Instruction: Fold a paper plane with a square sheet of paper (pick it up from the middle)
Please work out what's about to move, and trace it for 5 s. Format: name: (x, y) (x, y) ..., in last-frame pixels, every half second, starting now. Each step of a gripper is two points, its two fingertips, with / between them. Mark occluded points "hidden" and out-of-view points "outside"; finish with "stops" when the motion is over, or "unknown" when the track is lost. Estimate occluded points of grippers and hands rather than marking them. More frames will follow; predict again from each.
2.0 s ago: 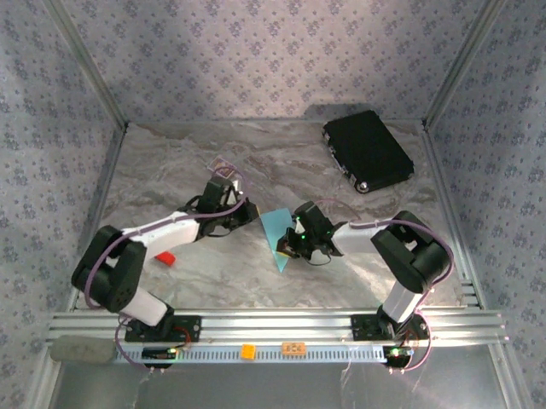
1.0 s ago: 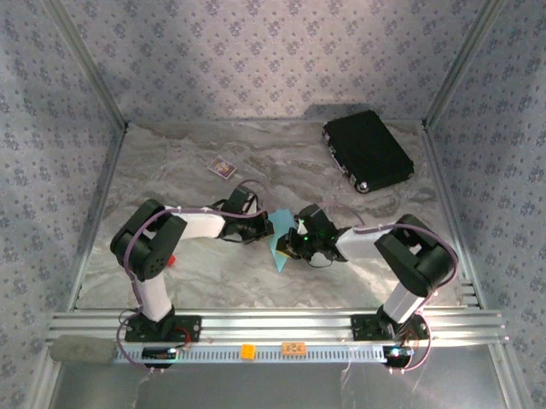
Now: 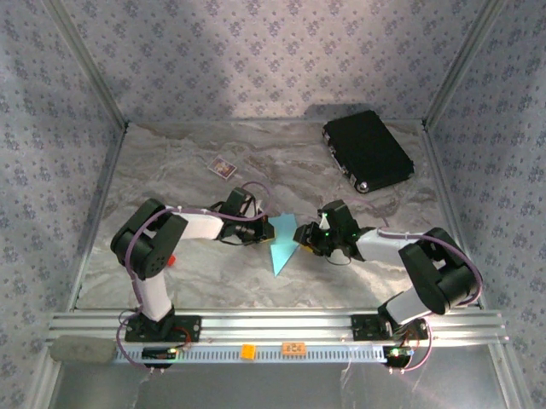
robot's right gripper: (294, 239)/(302, 244) (295, 235)/(301, 241) (296, 235)/(303, 241) (295, 235)/(301, 241) (294, 236)/(300, 241) (293, 236)/(298, 241) (290, 234)/(295, 238) (290, 234)/(295, 238) (290, 232)/(296, 236) (293, 235)/(294, 235) (294, 242)/(295, 242)

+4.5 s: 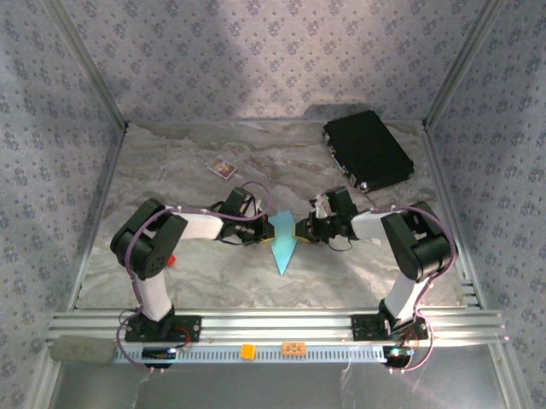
robot's left gripper: (275, 236)/(275, 236) (275, 229)/(277, 229) (274, 238)/(274, 238) (274, 239)/(274, 239) (272, 235)/(275, 233) (275, 244)/(285, 246) (276, 248)/(288, 255) (275, 249)/(282, 254) (277, 250)/(278, 251) stops
robot's right gripper: (293, 234)/(293, 235) (294, 242)/(295, 242) (290, 236)/(293, 240) (286, 229)/(291, 234) (291, 233)/(291, 234) (297, 229)/(298, 229) (297, 229)/(297, 229) (297, 229)/(297, 229) (296, 227)/(297, 229) (308, 218)/(313, 225) (313, 221)/(318, 227)

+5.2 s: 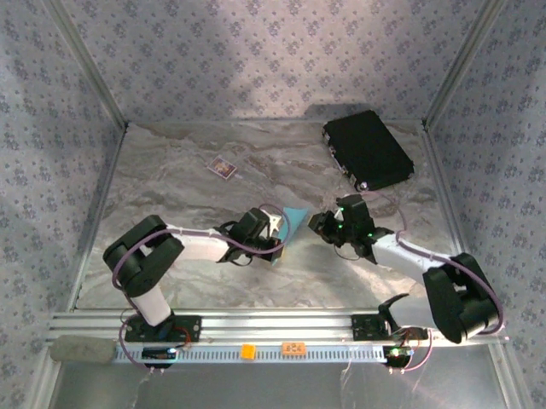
robot's left gripper: (282, 251)/(282, 251) (284, 251)/(284, 251) (285, 250)/(285, 250) (285, 250)/(285, 250) (285, 250)/(285, 250) (284, 250)/(286, 249) (286, 252)/(286, 252) (285, 256)/(286, 256) (279, 256)/(283, 255) (293, 237)/(293, 237) (292, 243)/(292, 243)
robot's right gripper: (309, 224)/(313, 228) (289, 233)/(290, 233) stops

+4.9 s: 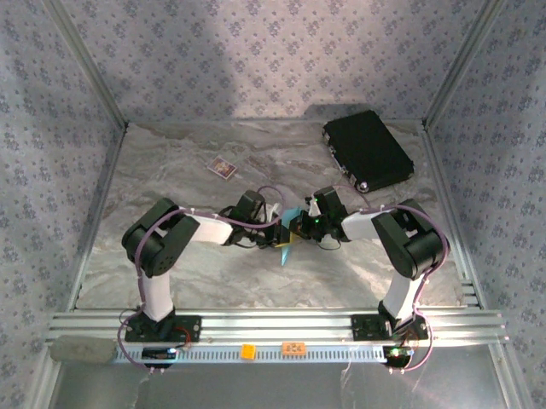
robot's left gripper: (293, 242)/(293, 242) (289, 251)/(289, 251) (289, 258)/(289, 258) (286, 267)/(286, 267) (281, 254)/(281, 254) (291, 240)/(291, 240) (287, 249)/(287, 249) (290, 251)/(290, 251) stops
robot's right gripper: (288, 230)/(289, 231) (288, 230)/(289, 231) (288, 230)/(289, 231) (288, 230)/(289, 231) (289, 234)/(290, 235) (290, 237)/(291, 238) (290, 237)/(291, 238) (290, 237)/(291, 238) (297, 222)/(299, 222) (292, 232)/(293, 233) (305, 216)/(306, 217)

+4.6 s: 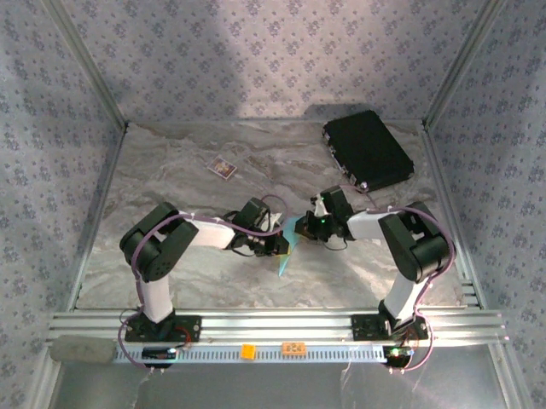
light blue folded paper: (291, 239) (291, 239) (291, 239) (290, 240) (290, 241) (292, 244) (292, 243) (292, 243) (289, 242) (281, 239) (273, 237)
robot's left gripper: (289, 253)/(289, 253) (289, 253)/(289, 253) (289, 254)/(290, 254) (280, 237)/(286, 236) (274, 252)/(282, 250) (284, 256)/(288, 255) (284, 254)/(289, 253) (283, 255)/(290, 253) (289, 254)/(292, 253) (285, 249)/(285, 249) (267, 240)/(267, 240)
robot's right gripper: (294, 230)/(295, 231) (306, 215)/(307, 216) (303, 216)/(305, 217) (299, 236)/(302, 238) (298, 242)/(302, 244) (298, 248)/(302, 250) (298, 248)/(302, 251) (298, 249)/(302, 251) (298, 249)/(301, 251) (299, 249)/(302, 251) (307, 246)/(310, 248)

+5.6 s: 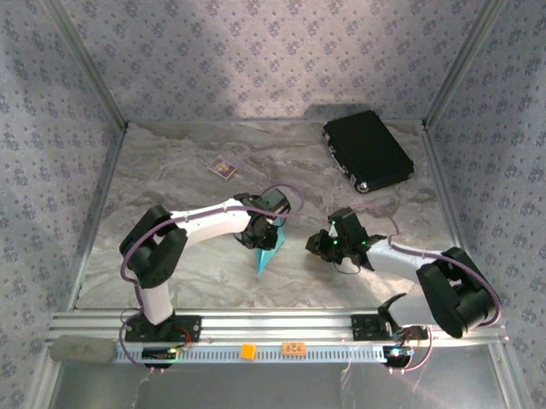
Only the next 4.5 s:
robot's left gripper: (262, 246)/(265, 246) (262, 247)/(267, 248) (260, 249)/(267, 251) (259, 249)/(267, 250) (259, 247)/(270, 248) (257, 245)/(269, 246) (245, 225)/(266, 225) (145, 212)/(176, 203) (154, 200)/(184, 198) (152, 201)/(181, 197)
robot's right gripper: (307, 247)/(311, 250) (305, 248)/(310, 251) (305, 250)/(309, 252) (303, 250)/(308, 252) (304, 245)/(308, 248) (308, 241)/(313, 244) (325, 221)/(338, 226) (364, 202)/(387, 203) (361, 204)/(387, 203) (364, 194)/(393, 195)

